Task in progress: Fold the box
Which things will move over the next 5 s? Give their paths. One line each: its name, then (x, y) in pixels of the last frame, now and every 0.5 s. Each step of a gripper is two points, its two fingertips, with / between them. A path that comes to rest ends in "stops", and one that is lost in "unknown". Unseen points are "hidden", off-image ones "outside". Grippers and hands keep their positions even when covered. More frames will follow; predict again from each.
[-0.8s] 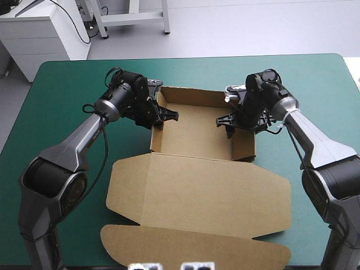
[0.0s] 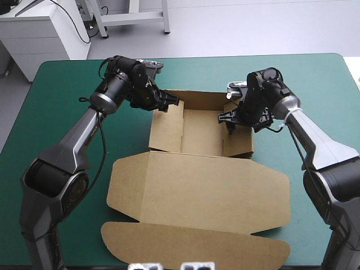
brown cardboard box: (198, 182) (198, 182) (198, 182) (198, 182) (199, 180) (233, 153) (286, 127) (308, 137) (305, 144) stops
left gripper: (160, 109)/(165, 111) (148, 93)/(152, 95) (110, 106)/(112, 109) (87, 157)/(88, 160) (81, 185)/(83, 188) (83, 191)/(85, 194) (84, 192)/(86, 194) (85, 190)/(87, 193) (85, 188)/(87, 191) (85, 188)/(87, 191) (85, 192)/(87, 194)
right gripper: (230, 133)/(250, 129) (232, 108)/(255, 107) (235, 120)/(261, 118) (235, 141)/(260, 138) (240, 144)/(254, 143) (282, 117)/(287, 116) (323, 86)/(328, 86) outside (351, 118)/(359, 119) (343, 99)/(359, 101) (318, 112)/(336, 113)

